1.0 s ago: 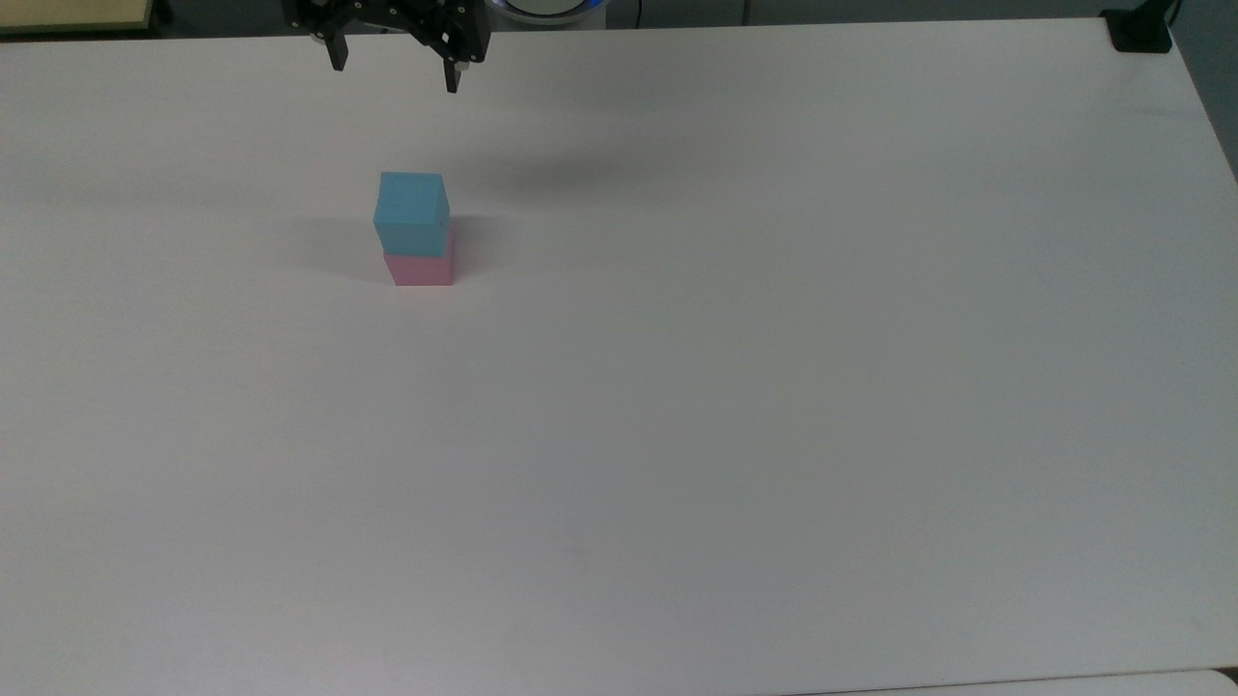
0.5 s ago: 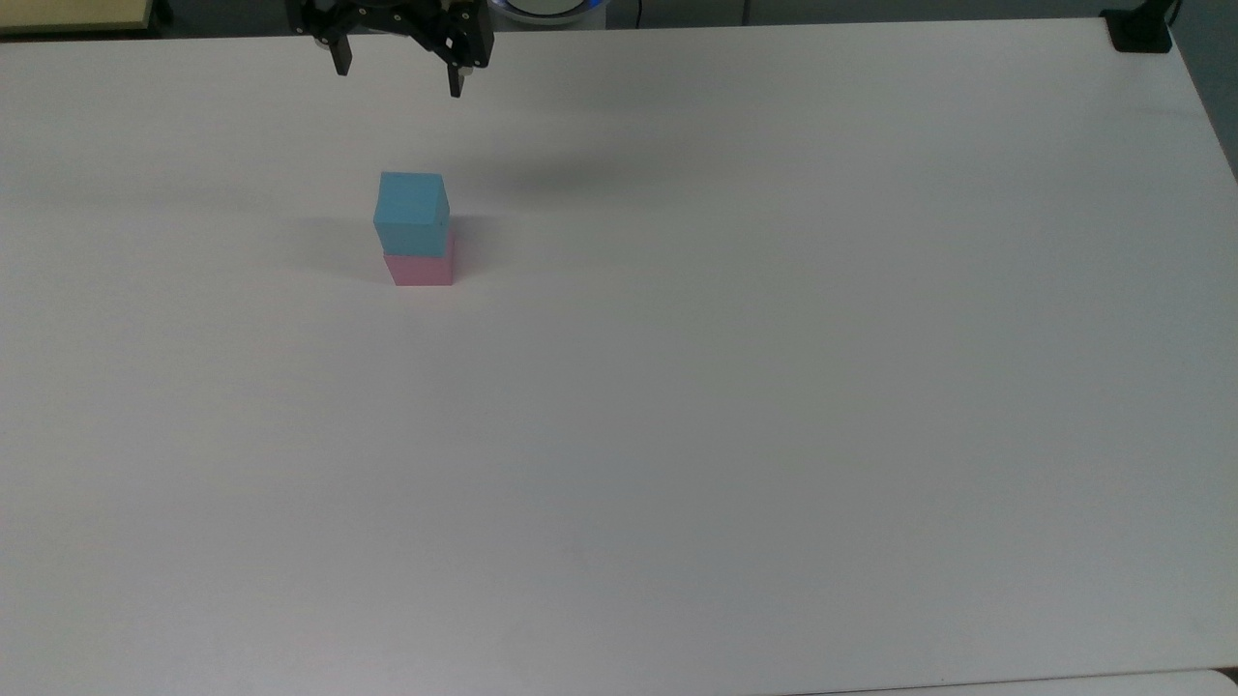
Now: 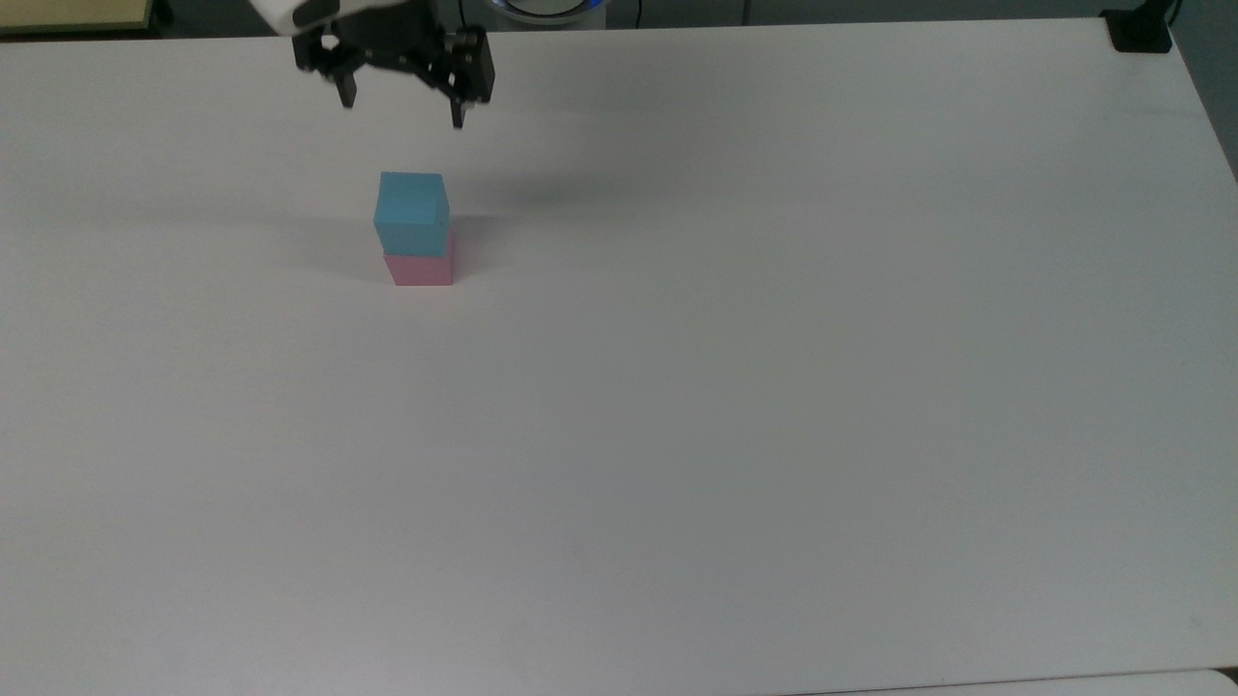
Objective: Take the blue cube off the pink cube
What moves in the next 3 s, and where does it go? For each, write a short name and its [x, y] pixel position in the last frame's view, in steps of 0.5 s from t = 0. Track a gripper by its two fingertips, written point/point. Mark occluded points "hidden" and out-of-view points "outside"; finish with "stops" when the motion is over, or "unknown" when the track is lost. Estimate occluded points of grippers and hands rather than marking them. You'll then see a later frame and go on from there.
blue cube: [412, 215] [412, 215] [404, 215] [409, 230] [436, 349] [463, 392] [468, 393]
gripper: [356, 101]/[455, 118] [365, 183]/[455, 193] [369, 207]/[446, 213] [383, 225]/[438, 226] [406, 337]/[460, 336] [442, 391]/[494, 389] [412, 378]/[503, 380]

